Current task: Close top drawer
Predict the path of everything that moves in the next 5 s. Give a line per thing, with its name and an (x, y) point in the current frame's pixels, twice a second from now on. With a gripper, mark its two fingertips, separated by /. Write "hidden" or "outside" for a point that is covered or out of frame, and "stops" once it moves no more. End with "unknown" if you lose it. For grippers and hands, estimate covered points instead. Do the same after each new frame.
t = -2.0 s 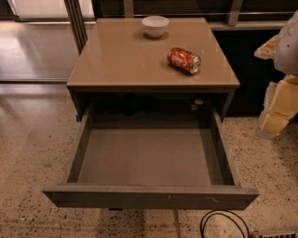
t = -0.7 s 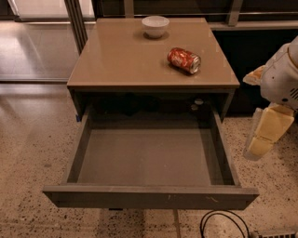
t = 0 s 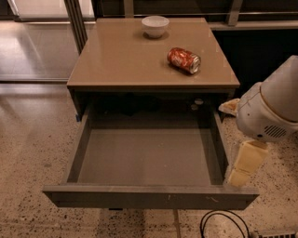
robot gripper with yellow fingers: (219, 108)/(231, 186) (204, 126)/(215, 213) (195, 141)/(203, 212) (195, 159)/(198, 188) (196, 165)/(197, 177) (185, 190)/(185, 202) (174, 215)/(176, 227) (168, 226)/(171, 236) (167, 228)/(170, 236) (170, 223)/(173, 233) (170, 223)/(174, 233)

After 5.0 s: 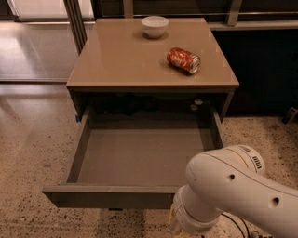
grey top drawer: (150, 152) (150, 152) (150, 152) (150, 151) (150, 148) (150, 145) (150, 143) (150, 140) (150, 139) (150, 136) (150, 132)
robot gripper with yellow fingers: (170, 223)/(174, 233) (172, 222)/(175, 231) (174, 221)/(176, 229) (174, 218)/(176, 225) (172, 213)/(173, 220) (169, 207)/(171, 214) (167, 198)/(168, 205) (170, 191)/(171, 197) (171, 188)/(172, 193) (171, 183)/(171, 187) (172, 174)/(172, 178)

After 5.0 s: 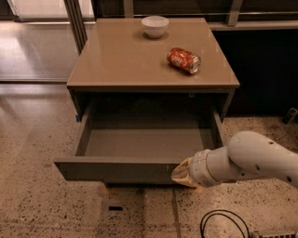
grey top drawer: (150, 132) (150, 127) (150, 125) (150, 122) (150, 118) (150, 114) (150, 108) (150, 108) (150, 108) (151, 103) (151, 101)
robot gripper with yellow fingers: (172, 174)/(172, 178) (172, 165)/(172, 170) (169, 164)/(169, 168) (171, 159)/(171, 163) (172, 153)/(172, 157) (177, 145)/(177, 149) (188, 132)/(188, 135) (186, 133)/(186, 136) (182, 135)/(182, 138) (188, 129)/(188, 132) (189, 127)/(189, 130)

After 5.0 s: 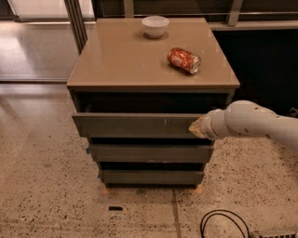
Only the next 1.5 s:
robot gripper with yellow fingers: (189, 127)/(189, 130) (186, 126)/(186, 128) (182, 120)/(182, 123) (180, 117)/(180, 119)

